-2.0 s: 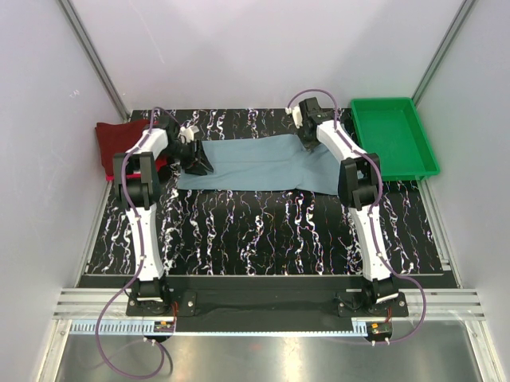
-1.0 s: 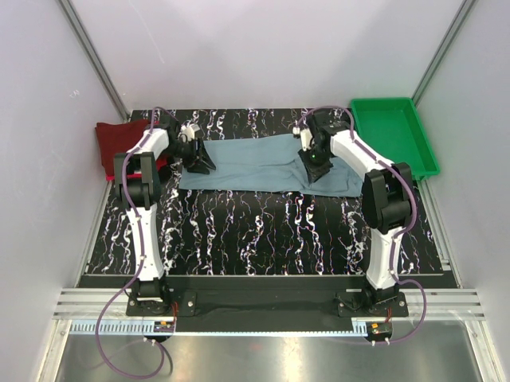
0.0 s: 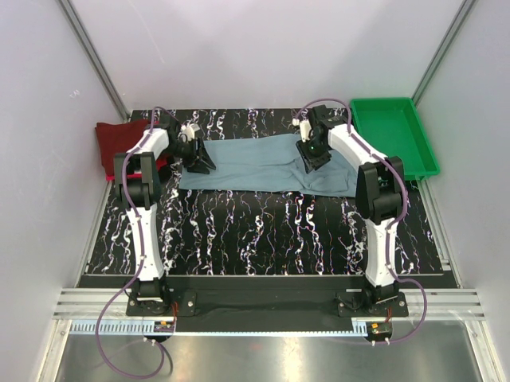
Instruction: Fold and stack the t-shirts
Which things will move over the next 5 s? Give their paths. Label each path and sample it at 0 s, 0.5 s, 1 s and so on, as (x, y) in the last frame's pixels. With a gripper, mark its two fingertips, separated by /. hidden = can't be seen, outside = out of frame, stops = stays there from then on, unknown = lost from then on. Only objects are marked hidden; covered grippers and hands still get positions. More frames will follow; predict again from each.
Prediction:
robot's right gripper: (308, 172)/(315, 169) (310, 175)/(316, 173) (312, 184)/(314, 183) (313, 178)/(313, 178) (312, 182)/(318, 179) (316, 184)/(316, 184) (315, 178)/(315, 178) (313, 179)/(319, 176) (313, 185)/(318, 182) stops

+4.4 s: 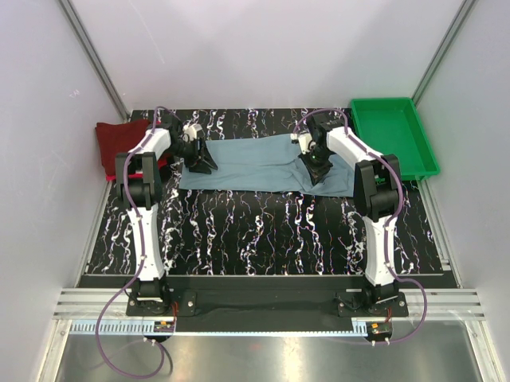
robot's right gripper: (314, 184)/(314, 184) (311, 185)/(317, 181) (313, 186)/(313, 186) (314, 172)/(314, 172) (315, 147)/(315, 147) (309, 175)/(314, 172) (319, 171)/(324, 169) (315, 174)/(320, 173) (314, 176)/(319, 175) (316, 173)/(316, 173) (318, 155)/(318, 155)

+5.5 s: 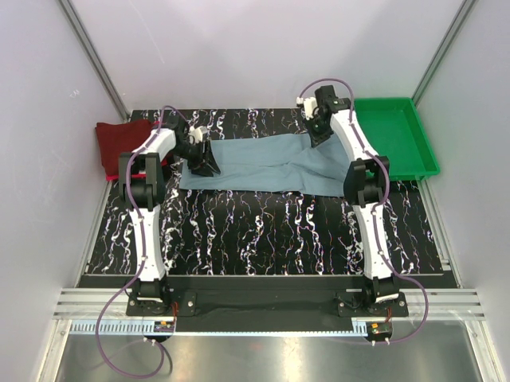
robot's left gripper: (214, 176)/(220, 172) (214, 177)/(221, 173) (206, 174)/(215, 172) (177, 165)/(189, 165) (186, 170)/(187, 170) (186, 159)/(186, 159) (183, 150)/(183, 150) (177, 146)/(177, 146) (175, 149)/(179, 150) (201, 143)/(208, 143) (221, 171)/(227, 170)
robot's right gripper: (313, 146)/(313, 146) (308, 132)/(308, 132) (310, 136)/(310, 136) (310, 136)/(310, 136) (310, 136)/(310, 136) (310, 136)/(310, 136) (311, 136)/(311, 136) (313, 134)/(313, 134) (312, 133)/(318, 130) (344, 139)/(351, 138) (340, 150)/(343, 150)

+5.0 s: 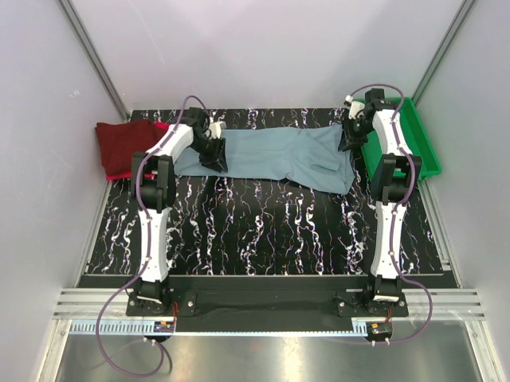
robot's left gripper: (222, 171)/(228, 171) (228, 172)/(234, 173) (228, 173)/(234, 173) (225, 173)/(231, 173) (224, 173)/(230, 173) (220, 171)/(227, 171) (211, 143)/(219, 145) (201, 156)/(210, 157) (200, 156)/(209, 158) (197, 157)/(207, 159) (193, 158)/(203, 159)
robot's right gripper: (339, 150)/(342, 150) (336, 156)/(339, 157) (333, 160)/(333, 160) (340, 142)/(340, 142) (336, 134)/(341, 134) (331, 128)/(346, 127) (305, 145)/(317, 149) (307, 155)/(320, 159) (311, 157)/(325, 161) (316, 156)/(330, 160) (322, 157)/(338, 158)

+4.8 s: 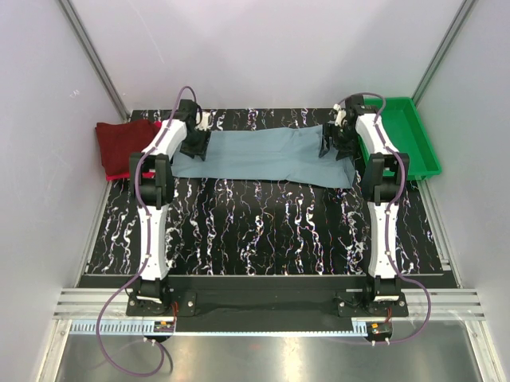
robot's left gripper: (193, 158)/(203, 160) (190, 159)/(200, 161) (196, 162)/(205, 164) (204, 167)/(214, 169) (209, 170)/(218, 172) (213, 172)/(223, 174) stops
robot's right gripper: (321, 157)/(337, 159) (326, 128)/(341, 128) (312, 133)/(326, 132) (303, 135)/(316, 134) (309, 136)/(323, 134) (320, 138)/(320, 138) (317, 127)/(328, 125) (323, 119)/(338, 116) (346, 127)/(351, 129) (335, 127)/(339, 132) (337, 130)/(341, 135)

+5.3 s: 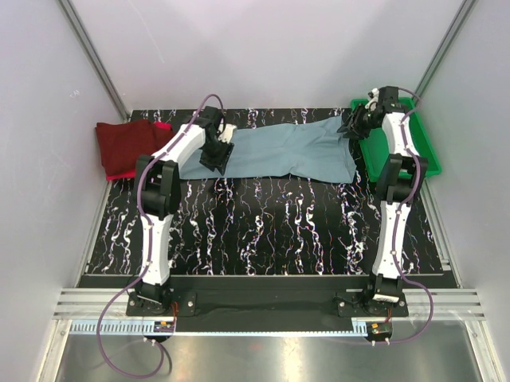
robot's left gripper: (215, 171)/(224, 174) (215, 171)/(224, 174) (215, 171)/(225, 175) (216, 171)/(225, 175) (216, 171)/(225, 175) (217, 172)/(226, 175) (214, 171)/(224, 175) (205, 153)/(216, 157) (205, 166)/(215, 169) (201, 180)/(211, 182) (206, 175)/(219, 181)
robot's right gripper: (338, 132)/(343, 136) (335, 137)/(340, 141) (335, 139)/(335, 139) (338, 128)/(338, 128) (334, 130)/(334, 130) (337, 124)/(337, 124) (334, 117)/(347, 121) (327, 114)/(337, 122) (316, 140)/(326, 148) (317, 139)/(328, 146) (320, 133)/(332, 139)

